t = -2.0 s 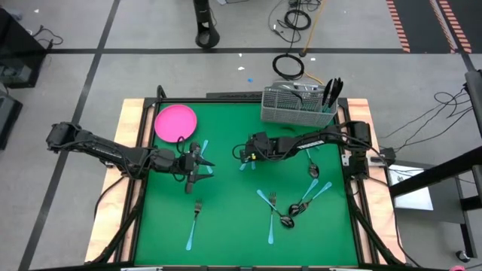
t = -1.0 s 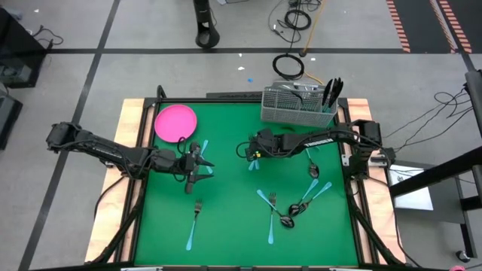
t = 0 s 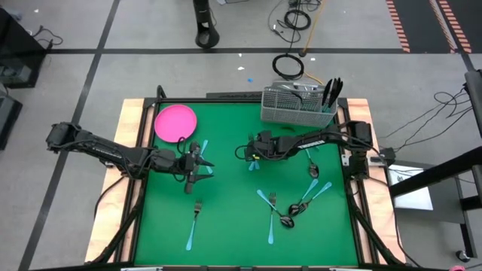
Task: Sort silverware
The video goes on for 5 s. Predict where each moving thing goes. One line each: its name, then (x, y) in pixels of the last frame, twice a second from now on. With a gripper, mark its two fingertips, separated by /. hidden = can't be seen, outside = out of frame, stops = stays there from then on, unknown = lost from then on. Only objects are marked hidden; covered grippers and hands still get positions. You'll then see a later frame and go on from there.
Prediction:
blue-handled spoon: (258, 153) (264, 151) (267, 137) (289, 105) (303, 100) (314, 101) (318, 98) (319, 97) (321, 96) (313, 88) (307, 91)
robot's right gripper: (257, 152)/(263, 151) (264, 153)/(264, 153) (263, 137)/(263, 137) (290, 96)/(290, 96) (311, 91)/(311, 91) (318, 94)/(318, 94) (323, 91)/(323, 91) (322, 93)/(322, 93) (324, 91)/(324, 91) (319, 83)/(319, 83) (305, 88)/(305, 88)

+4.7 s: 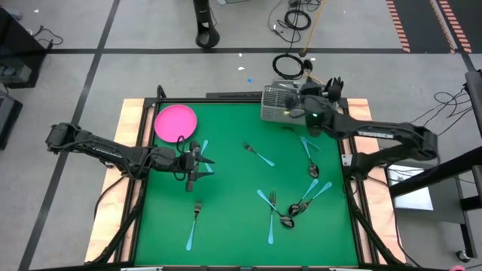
blue-handled spoon: (307, 83) (307, 97) (308, 97) (306, 94) (306, 95) (304, 101) stops
robot's right gripper: (309, 78)/(309, 78) (308, 94)/(308, 94) (310, 91)/(310, 91) (308, 90)/(308, 90) (307, 92)/(308, 91) (303, 92)/(310, 90) (280, 106)/(285, 103) (286, 159)/(289, 156) (305, 160)/(309, 158) stops

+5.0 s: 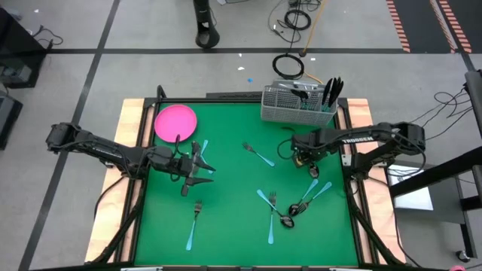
blue-handled spoon: (310, 157) (310, 157) (300, 153) (296, 130) (292, 106) (297, 95) (308, 89) (316, 84) (316, 93) (317, 99) (312, 103)
robot's right gripper: (307, 160)/(313, 157) (308, 160)/(309, 160) (296, 156)/(296, 156) (284, 130)/(284, 130) (290, 98)/(290, 98) (302, 86)/(302, 86) (320, 81)/(320, 81) (322, 82)/(322, 82) (325, 95)/(325, 95) (324, 101)/(324, 101) (318, 103)/(316, 102)

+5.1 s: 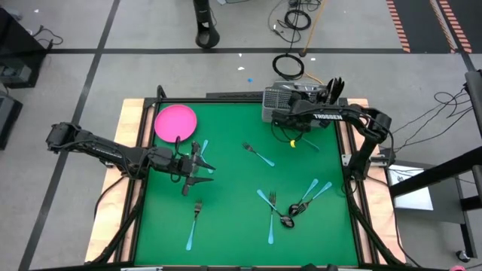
blue-handled spoon: (311, 104) (319, 106) stops
blue-handled spoon: (304, 198) (304, 198) (304, 198) (304, 198) (304, 198) (304, 198) (304, 198) (304, 198) (303, 196) (298, 184) (293, 173)
blue-handled fork: (315, 197) (315, 197) (315, 197) (315, 197) (315, 197) hidden hidden hidden hidden hidden (325, 209)
robot's right gripper: (319, 104)/(315, 101) (321, 96)/(315, 92) (317, 87)/(316, 80) (297, 117)/(303, 114) (290, 154)/(297, 152) (303, 190)/(305, 184) (302, 205)/(300, 198) (304, 202)/(302, 196) (304, 201)/(302, 196) (304, 199)/(304, 199) (289, 179)/(289, 179)

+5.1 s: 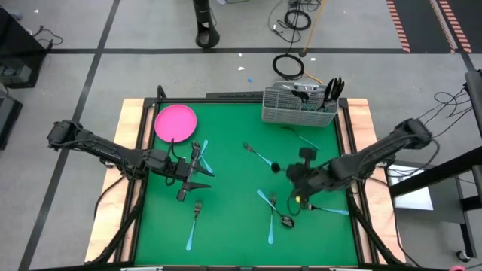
blue-handled spoon: (292, 171) (299, 140) (306, 108) (310, 92) (310, 98) (309, 102) stops
robot's right gripper: (287, 172)/(287, 172) (292, 126)/(292, 126) (305, 91)/(305, 91) (311, 86)/(311, 86) (310, 97)/(310, 97) (308, 104)/(308, 104) (305, 104)/(309, 103) (300, 86)/(308, 84) (320, 104)/(326, 104) (327, 108)/(335, 110) (321, 107)/(327, 108)

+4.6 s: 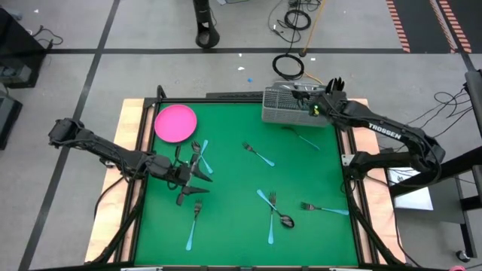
robot's right gripper: (326, 107)/(334, 109) (323, 108)/(329, 109) (324, 100)/(330, 102) (324, 106)/(330, 107) (328, 104)/(334, 105) (318, 93)/(325, 95) (310, 102)/(316, 102) (309, 97)/(315, 97) (313, 99)/(313, 99) (306, 94)/(306, 94) (304, 101)/(304, 101)

